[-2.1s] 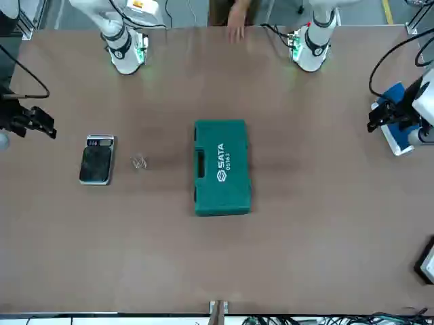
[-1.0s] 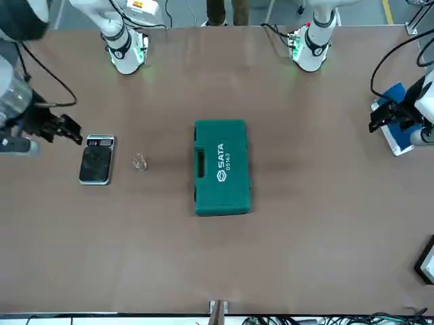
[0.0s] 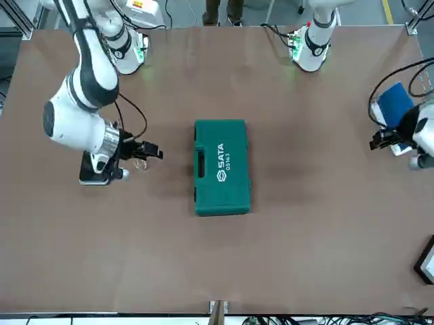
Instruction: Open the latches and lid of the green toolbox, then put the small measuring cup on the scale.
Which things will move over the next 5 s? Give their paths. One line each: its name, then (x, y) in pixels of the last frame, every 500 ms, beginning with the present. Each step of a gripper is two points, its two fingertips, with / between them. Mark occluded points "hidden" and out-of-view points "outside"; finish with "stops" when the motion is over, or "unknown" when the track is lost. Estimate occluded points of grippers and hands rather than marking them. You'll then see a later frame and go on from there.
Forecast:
left gripper: (161, 159)/(163, 153) (172, 163)/(173, 158) (183, 167)/(184, 162) (193, 170)/(193, 166) (196, 168)/(196, 164) (198, 166)/(198, 162) (199, 166)/(199, 162) (200, 167)/(200, 163) (200, 169)/(200, 165) (202, 169)/(202, 165) (205, 165)/(205, 161)
right gripper: (372, 150)/(370, 143) (350, 152)/(349, 146) (328, 155)/(327, 149) (308, 157)/(307, 151) (291, 159)/(291, 153) (282, 158)/(281, 153) stops

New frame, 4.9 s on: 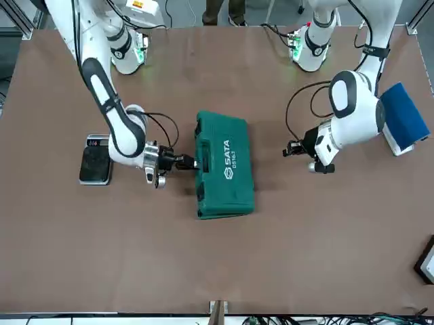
green toolbox: (225, 166) (226, 164) (226, 162) (227, 161) (227, 160) (231, 160) (235, 161) (240, 161) (244, 162) (246, 162) (248, 162)
left gripper: (203, 167)/(203, 162) (213, 159)/(214, 155) (220, 152)/(221, 148) (227, 146)/(228, 141) (235, 141)/(236, 136) (243, 137)/(244, 131) (250, 132)/(252, 127) (251, 134)/(253, 129) (236, 149)/(238, 144) (198, 169)/(199, 162) (161, 160)/(162, 153)
right gripper: (283, 156)/(283, 151) (283, 156)/(283, 151) (283, 156)/(283, 151) (282, 156)/(281, 150) (282, 156)/(281, 151) (280, 154)/(279, 149) (277, 151)/(276, 145) (277, 149)/(277, 143) (284, 148)/(283, 143) (290, 151)/(289, 145) (296, 154)/(295, 148)

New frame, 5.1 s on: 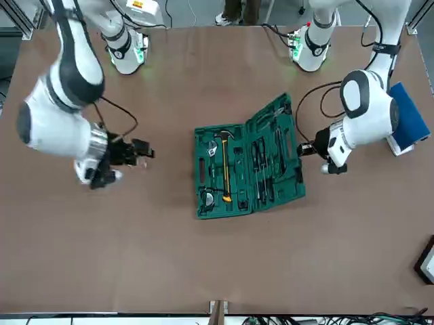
left gripper: (153, 158)/(155, 152) (111, 143)/(113, 136) (82, 136)/(84, 129) (69, 133)/(72, 126) (89, 138)/(91, 131) (128, 156)/(131, 150) (138, 164)/(143, 157) (144, 170)/(149, 161) stops
right gripper: (297, 154)/(296, 148) (298, 155)/(297, 149) (299, 157)/(298, 151) (299, 159)/(299, 153) (300, 159)/(300, 153) (300, 161)/(300, 155) (299, 165)/(299, 159) (298, 170)/(297, 165) (306, 169)/(305, 164) (333, 156)/(331, 151) (350, 142)/(348, 135)

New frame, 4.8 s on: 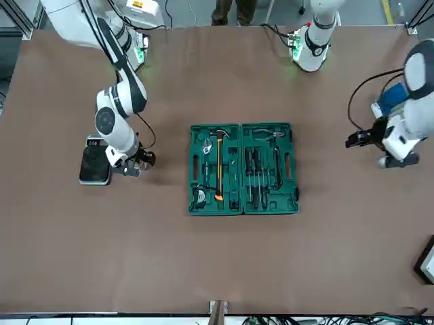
small clear measuring cup: (140, 162) (140, 162) (140, 162) (140, 162) (140, 163) (139, 163) (123, 162) (108, 161) (99, 162) (93, 162) (94, 162)
left gripper: (145, 171)/(154, 162) (143, 170)/(151, 161) (142, 169)/(148, 161) (141, 168)/(148, 161) (141, 168)/(147, 161) (139, 167)/(146, 160) (124, 166)/(131, 159) (109, 165)/(115, 159) (99, 166)/(105, 159) (93, 167)/(99, 159) (94, 167)/(100, 159)
right gripper: (347, 148)/(345, 142) (354, 133)/(352, 126) (363, 121)/(361, 114) (372, 120)/(369, 112) (369, 120)/(367, 113) (363, 117)/(361, 109) (364, 121)/(362, 114) (363, 125)/(361, 118) (361, 126)/(359, 119) (359, 128)/(357, 120) (358, 128)/(356, 121)

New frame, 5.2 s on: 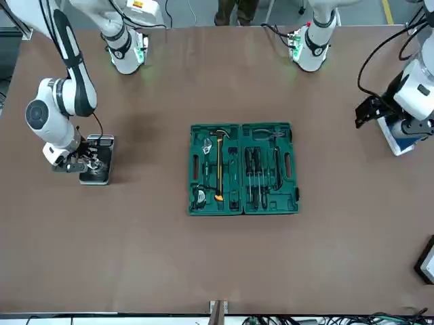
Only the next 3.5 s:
left gripper: (94, 167)/(100, 159) (94, 169)/(102, 158) (92, 170)/(102, 157) (89, 168)/(97, 156) (85, 167)/(91, 155) (80, 164)/(84, 154) (67, 157)/(71, 148) (55, 150)/(58, 141)

